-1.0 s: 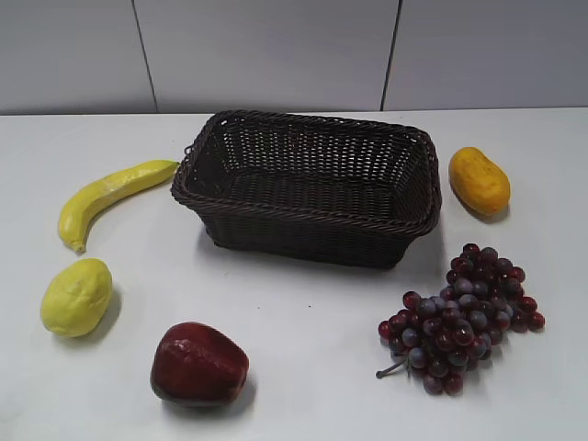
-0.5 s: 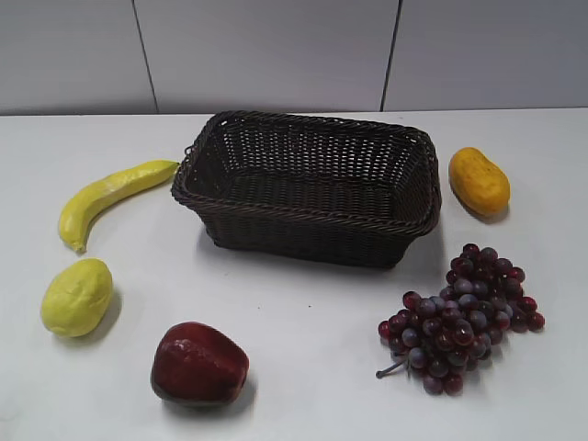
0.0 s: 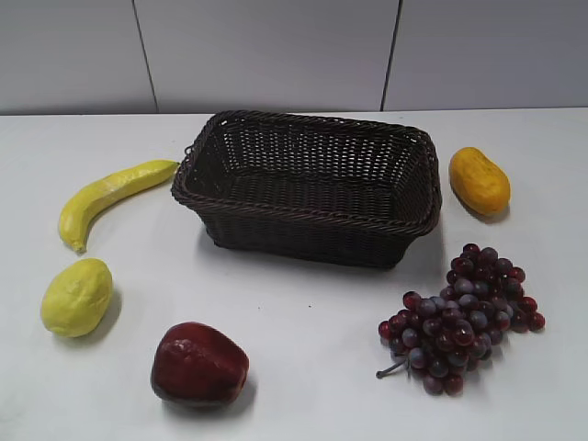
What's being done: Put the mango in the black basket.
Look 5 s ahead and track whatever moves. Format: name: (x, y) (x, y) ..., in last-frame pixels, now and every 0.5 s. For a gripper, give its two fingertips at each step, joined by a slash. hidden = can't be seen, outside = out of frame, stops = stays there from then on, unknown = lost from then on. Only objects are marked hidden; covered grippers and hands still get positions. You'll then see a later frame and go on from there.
orange mango: (480, 181) (480, 181) (480, 181) (480, 181) (483, 160) (488, 133) (452, 75) (378, 89) (339, 171) (340, 200) (339, 202)
black robot gripper: outside outside outside (474, 156)/(532, 152) (470, 149)/(528, 143) (464, 139)/(523, 131) (423, 91)/(484, 81) (352, 108)/(412, 95) (318, 177)/(370, 159) (356, 113)/(409, 91) (390, 36)/(448, 12)

